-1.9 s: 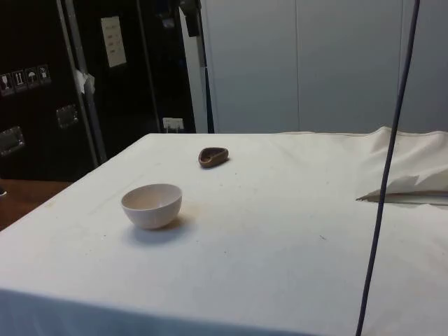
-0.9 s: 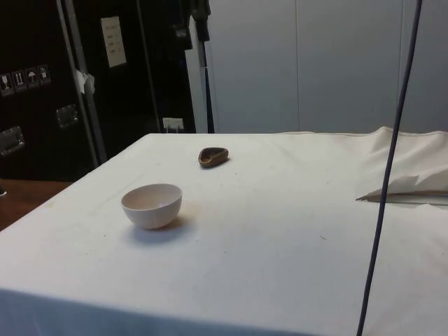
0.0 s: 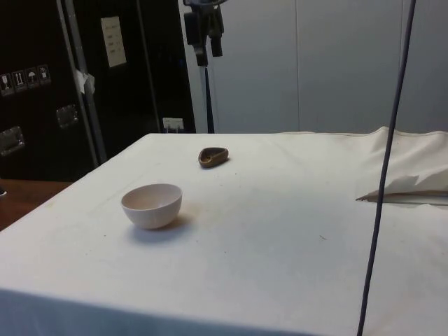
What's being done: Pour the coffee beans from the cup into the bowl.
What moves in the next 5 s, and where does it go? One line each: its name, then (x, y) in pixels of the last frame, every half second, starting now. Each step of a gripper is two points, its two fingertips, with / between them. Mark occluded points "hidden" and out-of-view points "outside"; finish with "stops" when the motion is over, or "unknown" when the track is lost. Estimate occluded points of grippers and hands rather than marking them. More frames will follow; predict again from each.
black robot gripper: (202, 64)/(217, 55) (211, 71)/(224, 62) (213, 85)/(225, 77) (215, 99)/(226, 92) (215, 114)/(225, 106) (214, 126)/(224, 117) (212, 136)/(223, 126) (213, 141)/(224, 130) (212, 142)/(224, 132) (213, 145)/(224, 136) (214, 149)/(225, 140)

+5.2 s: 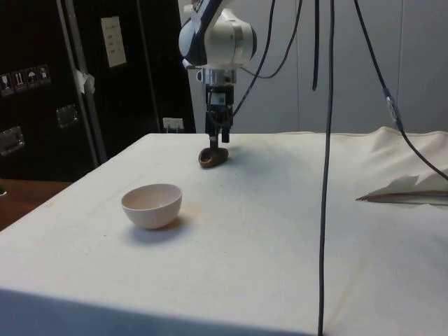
small brown cup: (214, 158) (214, 158) (214, 158) (214, 158) (214, 158) (214, 157) (216, 155) (214, 152) (210, 147) (204, 140) (196, 132)
black robot gripper: (214, 150)/(225, 141) (214, 150)/(225, 141) (214, 150)/(225, 141) (214, 151)/(225, 142) (213, 152)/(224, 144) (216, 152)/(221, 148) (218, 152)/(221, 149) (216, 149)/(218, 146) (212, 144)/(215, 141) (206, 136)/(209, 133) (199, 128)/(201, 125)

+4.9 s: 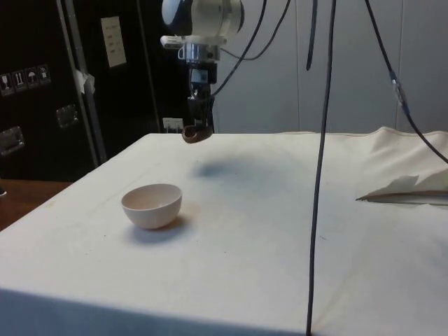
small brown cup: (197, 134) (190, 127) (183, 123) (176, 121) (170, 123) (175, 124) (174, 127) (169, 129) (166, 133) (162, 138) (160, 143)
black robot gripper: (200, 129)/(203, 127) (193, 123)/(195, 120) (186, 119)/(189, 116) (179, 117)/(181, 114) (173, 118)/(176, 116) (178, 120)/(181, 117) (177, 121)/(180, 119) (172, 124)/(175, 121) (170, 127)/(173, 124) (166, 131)/(169, 128) (164, 135)/(167, 132)

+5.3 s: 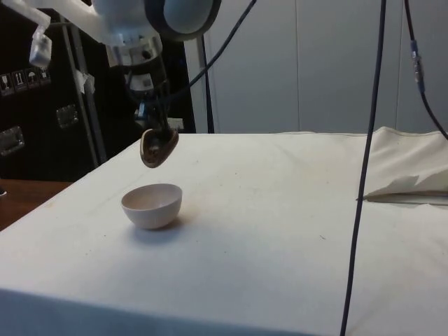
small brown cup: (158, 146) (156, 145) (154, 144) (152, 142) (150, 139) (149, 135) (147, 132) (145, 130) (143, 127) (143, 125) hidden
black robot gripper: (163, 138)/(166, 135) (161, 136)/(163, 134) (158, 135)/(161, 132) (156, 133)/(159, 130) (154, 130)/(157, 127) (153, 126)/(155, 123) (151, 123)/(154, 120) (149, 121)/(151, 118) (146, 118)/(149, 115) stops

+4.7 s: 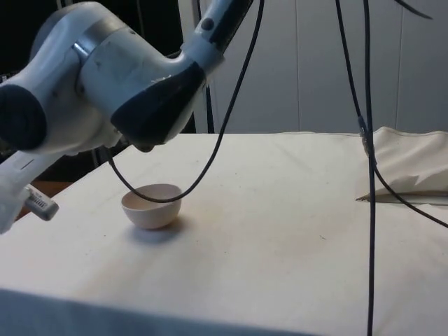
black robot gripper: (146, 116)/(148, 113) (146, 116)/(149, 113) (147, 116)/(150, 113) (148, 116)/(151, 114) (151, 117)/(154, 115) (157, 123)/(160, 121) (158, 118)/(161, 116) (164, 110)/(167, 108) (166, 102)/(169, 100) (166, 96)/(169, 94) (167, 91)/(170, 89)

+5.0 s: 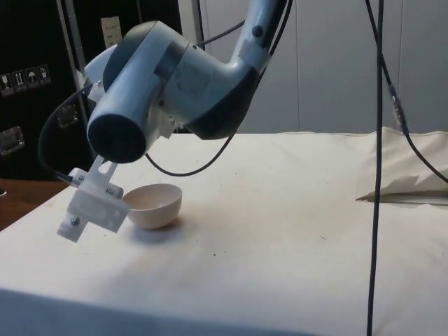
small brown cup: hidden hidden hidden (175, 89) (180, 87) (185, 87) (189, 92) (193, 97) (198, 103) (202, 112) (205, 122)
black robot gripper: (167, 91)/(170, 89) (170, 88)/(173, 86) (174, 84)/(176, 81) (177, 81)/(180, 78) (182, 79)/(185, 76) (187, 80)/(190, 77) (191, 84)/(194, 81) (196, 89)/(199, 87) (200, 96)/(203, 93) (205, 104)/(208, 101) (208, 114)/(211, 111)

